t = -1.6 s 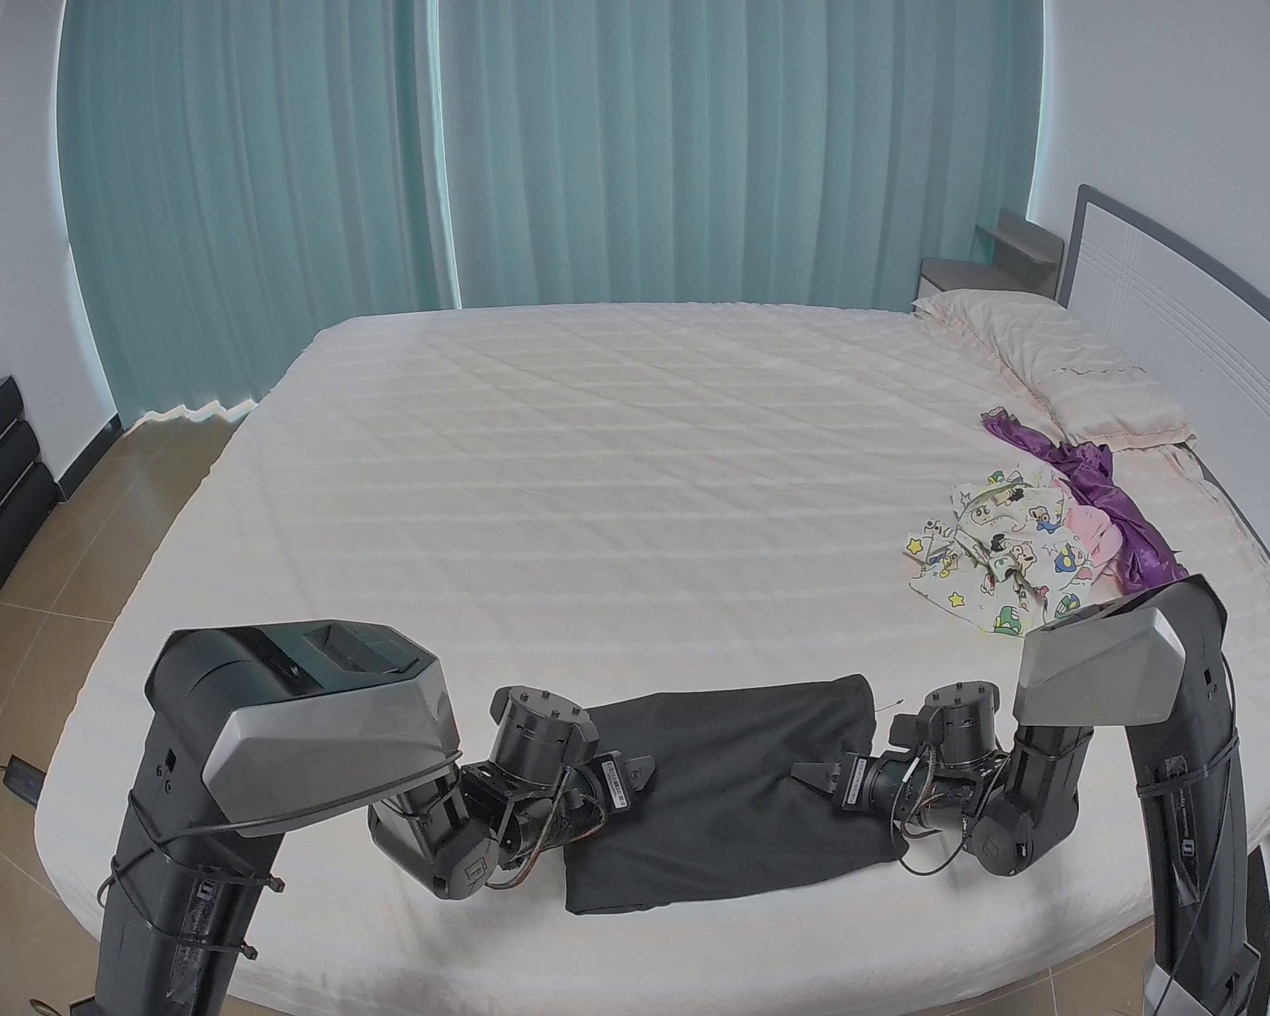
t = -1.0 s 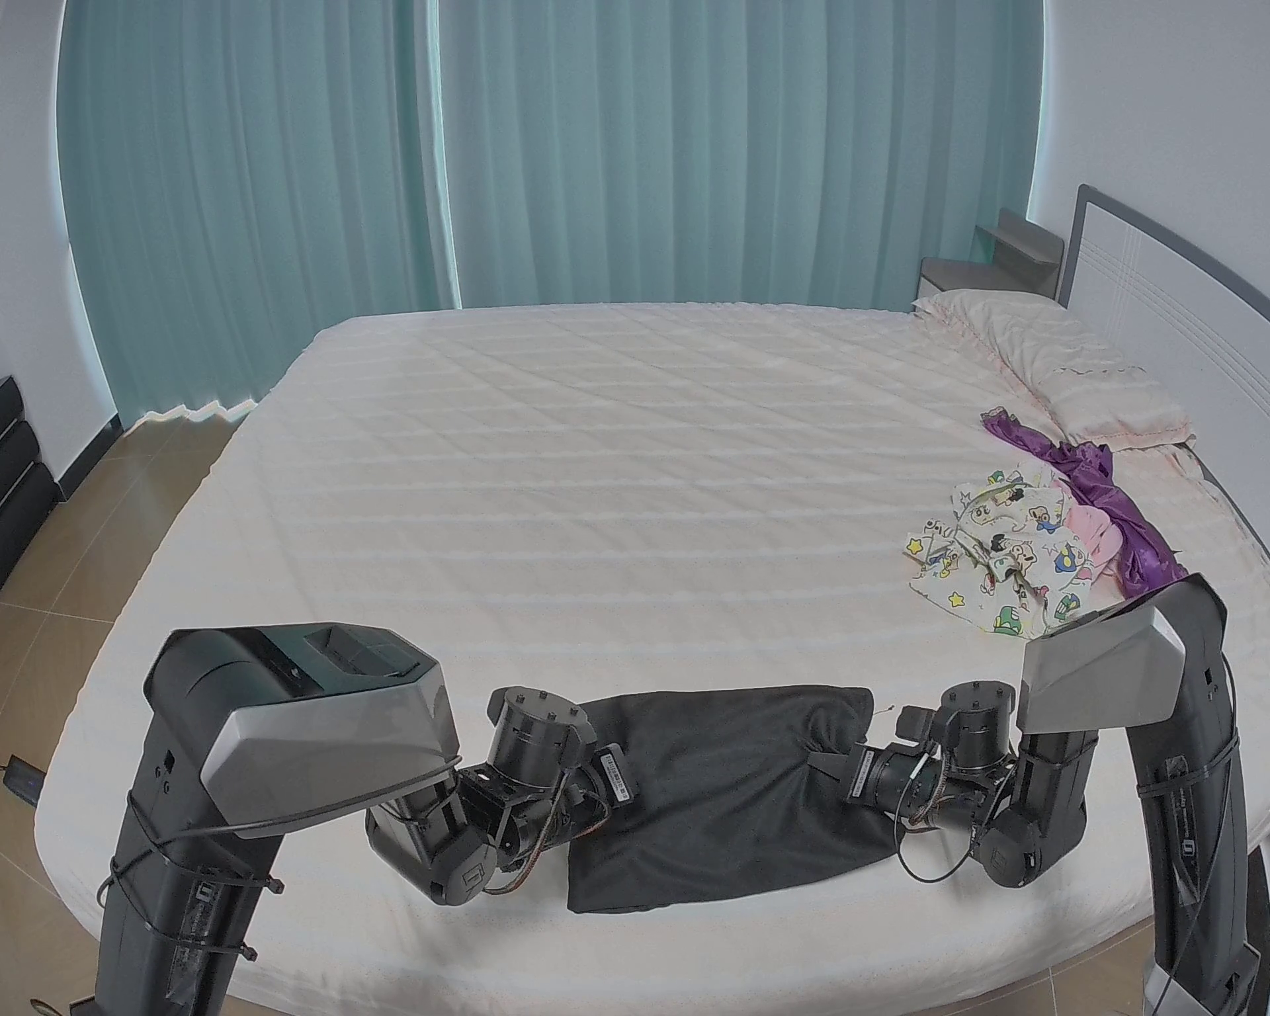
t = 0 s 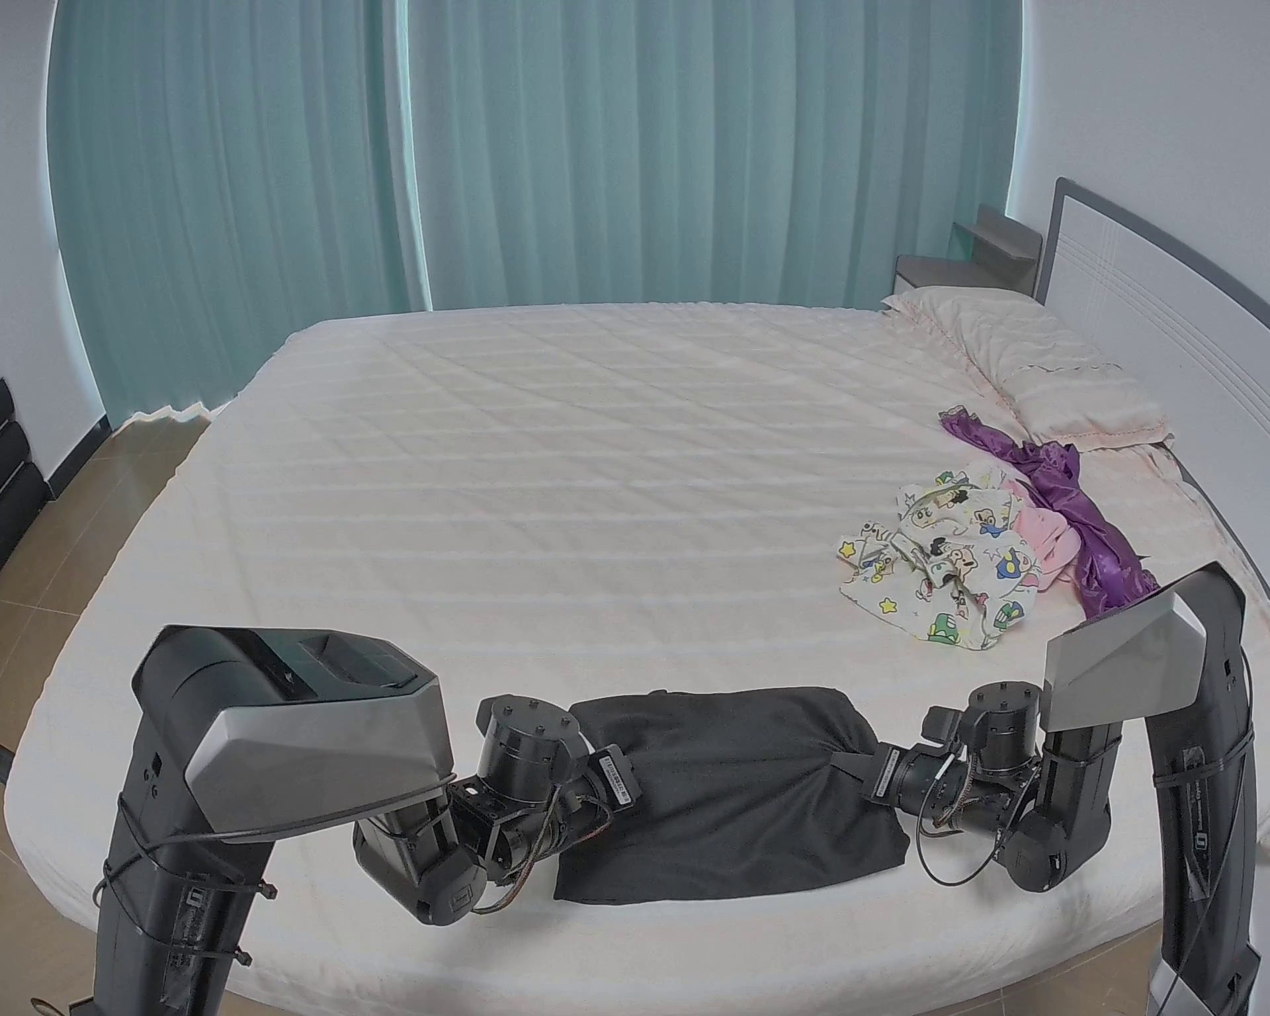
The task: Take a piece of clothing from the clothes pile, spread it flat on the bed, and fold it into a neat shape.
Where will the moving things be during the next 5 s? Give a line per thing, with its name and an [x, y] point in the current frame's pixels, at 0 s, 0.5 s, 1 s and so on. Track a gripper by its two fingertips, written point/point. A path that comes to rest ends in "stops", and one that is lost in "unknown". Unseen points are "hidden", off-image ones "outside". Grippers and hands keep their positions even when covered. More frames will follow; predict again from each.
black folded garment: [726, 798] [735, 801] [743, 804] [743, 808] [745, 809] [746, 810] [745, 802] [743, 785] [741, 767] [739, 749] [739, 737]
robot's left gripper: [617, 763]/[623, 761] [618, 773]/[624, 770] [616, 778]/[622, 775] [564, 791]/[641, 761] [565, 758]/[640, 724] [601, 728]/[606, 726] [598, 731]/[603, 728] [593, 727]/[600, 724] [544, 754]/[617, 715] [546, 787]/[624, 751] [550, 792]/[629, 758]
robot's right gripper: [839, 753]/[843, 754] [852, 753]/[856, 754] [862, 751]/[866, 752] [849, 744]/[900, 763] [864, 699]/[912, 726] [838, 695]/[885, 727] [847, 699]/[851, 702] [857, 680]/[864, 686] [865, 669]/[908, 710] [872, 739]/[920, 763] [862, 738]/[910, 760]

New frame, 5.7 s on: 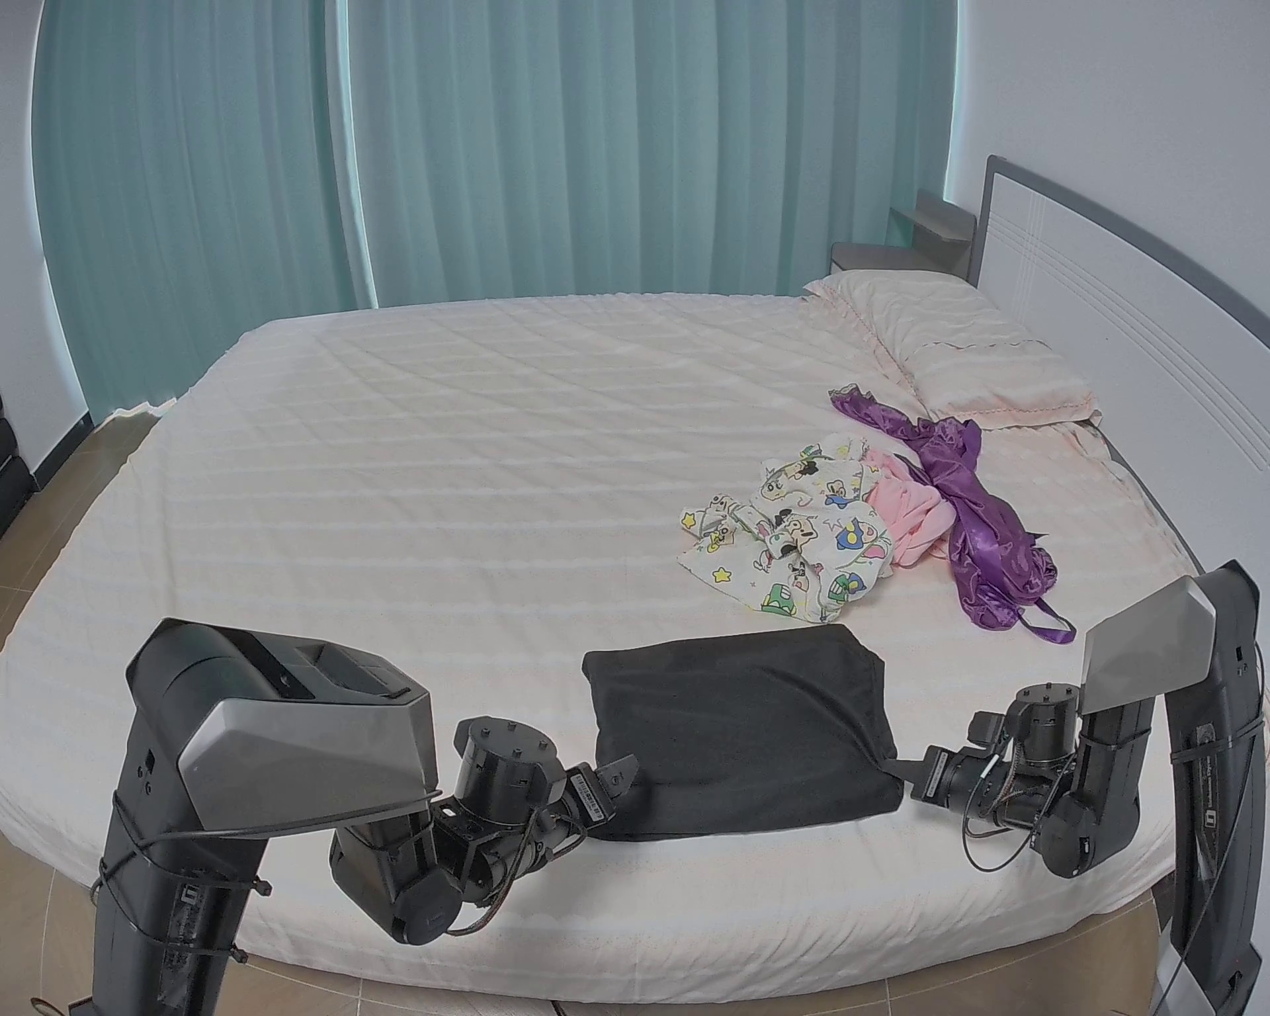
robot's left gripper: [550, 794]/[629, 761] [560, 792]/[642, 768] [574, 807]/[640, 797] [598, 821]/[604, 820] [591, 826]/[597, 826] [575, 837]/[597, 834] [548, 799]/[631, 771] [593, 732]/[667, 689] [587, 753]/[664, 716] [570, 754]/[642, 708] [548, 728]/[610, 671]
robot's right gripper: [887, 762]/[890, 763] [885, 757]/[907, 765] [873, 749]/[922, 767] [872, 778]/[920, 788] [902, 801]/[905, 801] [907, 812]/[915, 812] [896, 763]/[946, 777] [894, 734]/[941, 754] [895, 727]/[941, 748] [879, 677]/[920, 712] [840, 640]/[878, 676]

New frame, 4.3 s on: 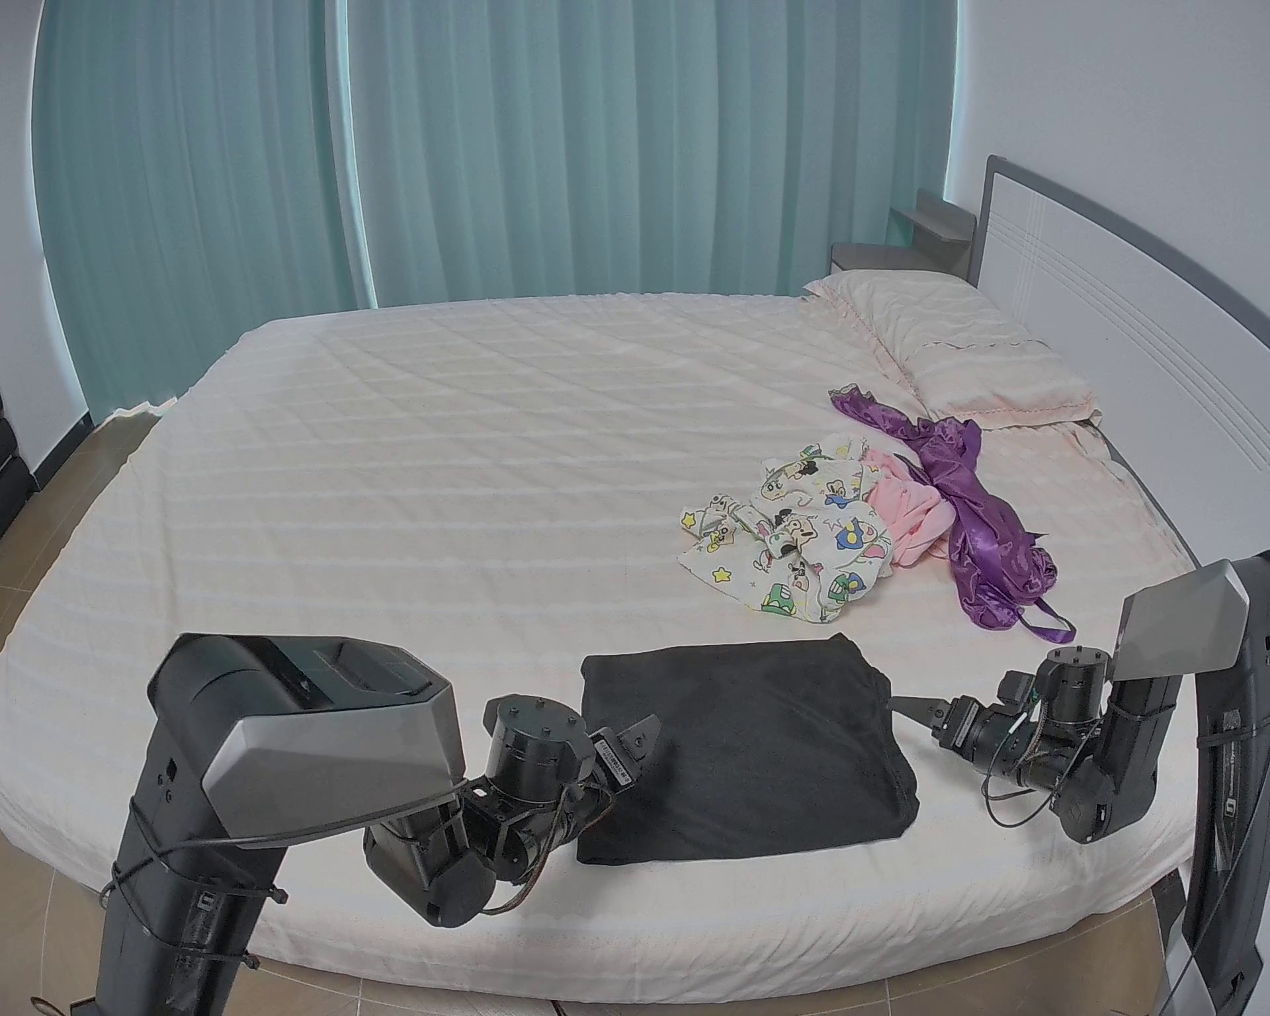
robot's left gripper: [576, 763]/[650, 722] [558, 736]/[622, 682] [540, 724]/[600, 666] [540, 724]/[600, 666] [538, 721]/[599, 664] [479, 618]/[547, 559] [285, 529]/[370, 475] [113, 617]/[182, 581] [7, 736]/[60, 724] outside/[23, 748] [5, 844]/[59, 828]
robot's right gripper: [893, 700]/[935, 729] [851, 648]/[893, 685] [863, 645]/[865, 648] [877, 633]/[880, 636] [879, 595]/[915, 639] [961, 545]/[1000, 593] [1094, 526]/[1141, 544] [1160, 724]/[1207, 698] [1173, 871]/[1232, 807] [1200, 851]/[1260, 802] [1211, 837]/outside

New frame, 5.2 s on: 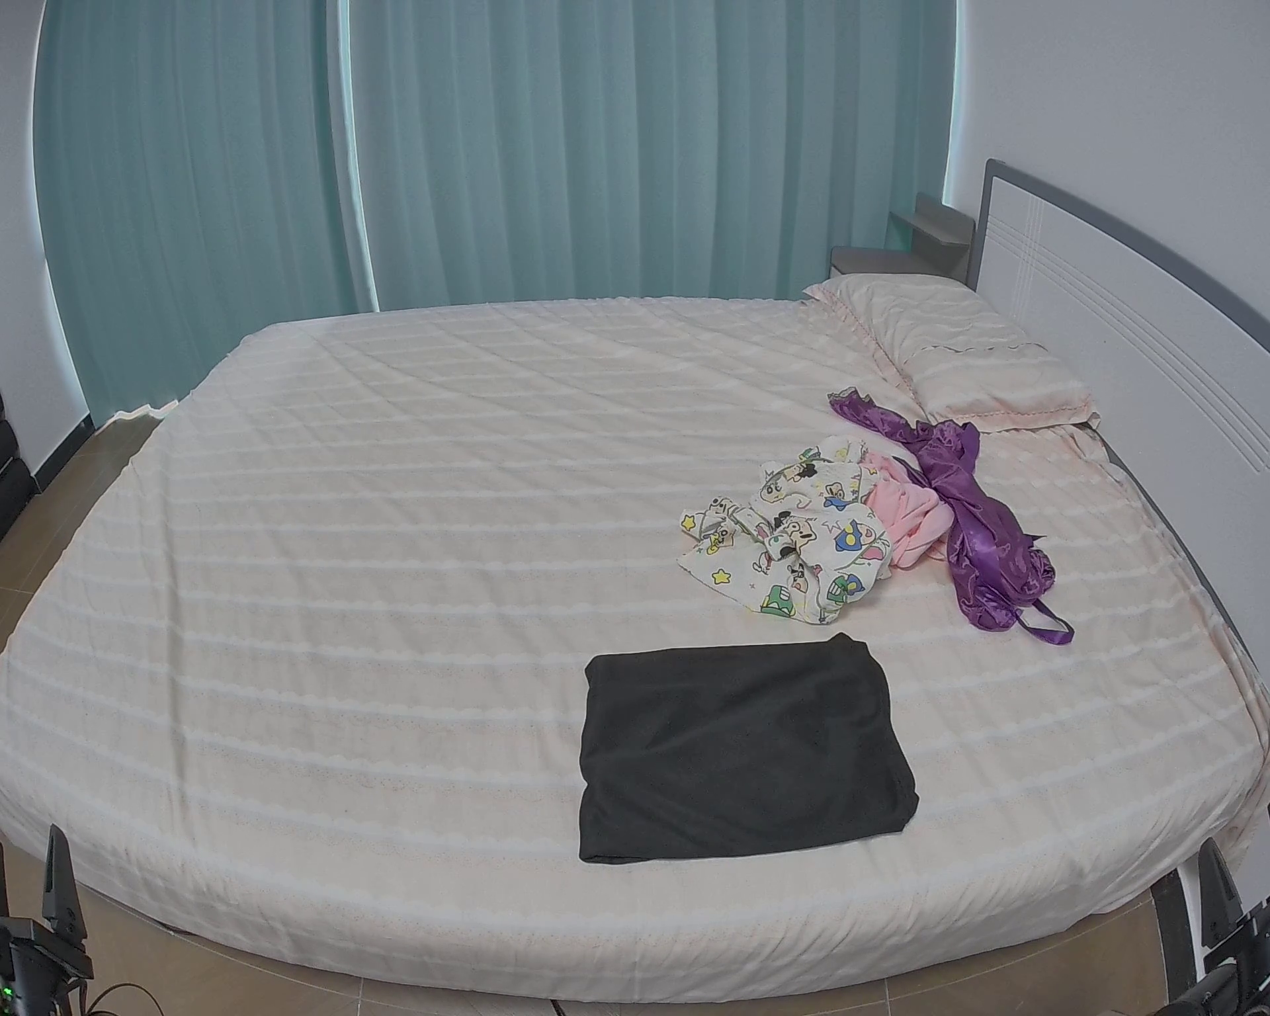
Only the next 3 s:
robot's left gripper: outside/[57, 830] [23, 848]/[95, 855] [49, 843]/[134, 880] [58, 847]/[142, 887] stops

